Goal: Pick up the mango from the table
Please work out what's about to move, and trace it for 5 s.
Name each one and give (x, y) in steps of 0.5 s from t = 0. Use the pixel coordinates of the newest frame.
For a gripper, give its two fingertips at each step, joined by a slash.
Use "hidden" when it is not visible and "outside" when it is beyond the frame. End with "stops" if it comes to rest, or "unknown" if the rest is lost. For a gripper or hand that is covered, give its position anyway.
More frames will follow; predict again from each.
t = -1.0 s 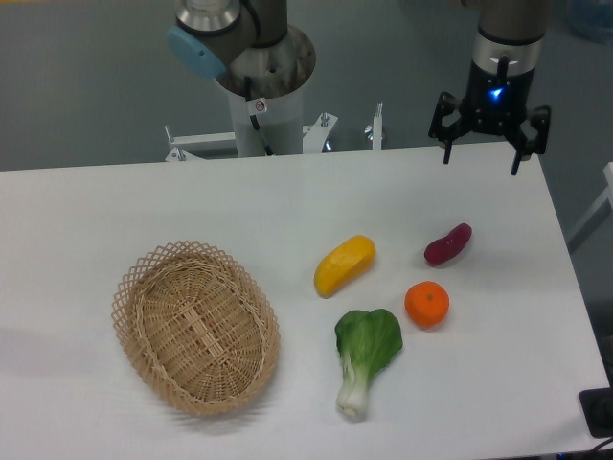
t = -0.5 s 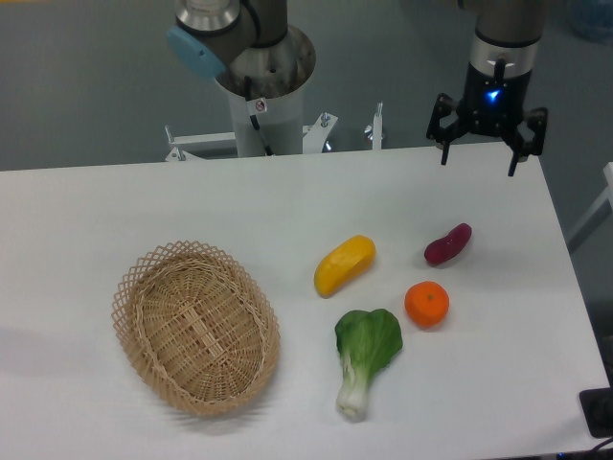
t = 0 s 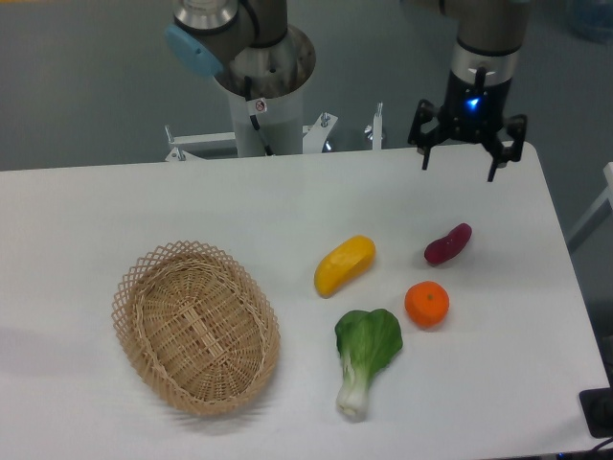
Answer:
yellow mango: (344, 265) (344, 265) (344, 265) (344, 265) (344, 265) (344, 265) (346, 265) (355, 263) (381, 251) (408, 239) (429, 230)
gripper: (487, 178)/(427, 166) (435, 203)/(378, 192) (393, 242)/(341, 226) (375, 253)/(331, 230) (368, 260)/(327, 234) (363, 265)/(324, 239) (357, 263)/(337, 251) (364, 260)/(348, 251) (395, 251)/(377, 243) (428, 235)/(406, 229) (448, 221)/(425, 214)

